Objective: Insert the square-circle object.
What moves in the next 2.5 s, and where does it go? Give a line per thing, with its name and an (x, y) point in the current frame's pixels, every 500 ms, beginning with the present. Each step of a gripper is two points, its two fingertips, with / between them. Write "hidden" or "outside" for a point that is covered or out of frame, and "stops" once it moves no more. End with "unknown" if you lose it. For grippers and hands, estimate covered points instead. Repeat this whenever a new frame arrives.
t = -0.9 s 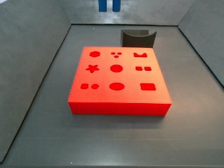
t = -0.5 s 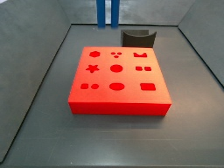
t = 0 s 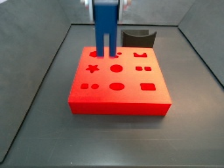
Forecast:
blue two-pronged peg: (106, 25) (97, 48) (91, 60) (88, 67) (88, 73) (87, 80)
gripper: (116, 20)/(95, 20) (106, 48)/(86, 47) (97, 58)/(79, 58) (96, 61)/(79, 61) (96, 69)/(79, 69) (95, 76)/(79, 76)

